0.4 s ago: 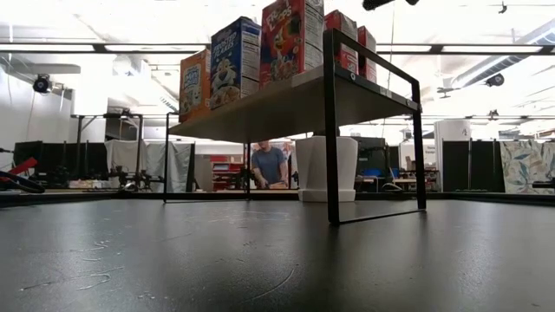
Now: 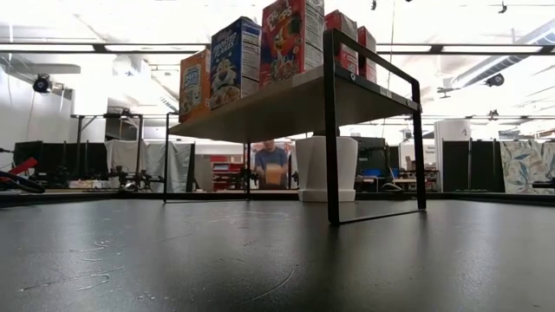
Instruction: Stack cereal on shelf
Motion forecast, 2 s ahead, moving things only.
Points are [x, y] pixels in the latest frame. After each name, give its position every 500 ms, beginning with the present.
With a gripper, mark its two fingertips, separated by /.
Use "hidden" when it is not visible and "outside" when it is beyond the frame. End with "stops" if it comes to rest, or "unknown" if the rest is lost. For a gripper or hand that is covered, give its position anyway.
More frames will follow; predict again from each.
left gripper: outside [102, 17]/[80, 13] [104, 25]/[84, 31] [106, 35]/[89, 54] [108, 44]/[94, 76]
right gripper: outside [443, 7]/[456, 6] [450, 8]/[462, 19] [459, 9]/[468, 35] [468, 10]/[475, 51]

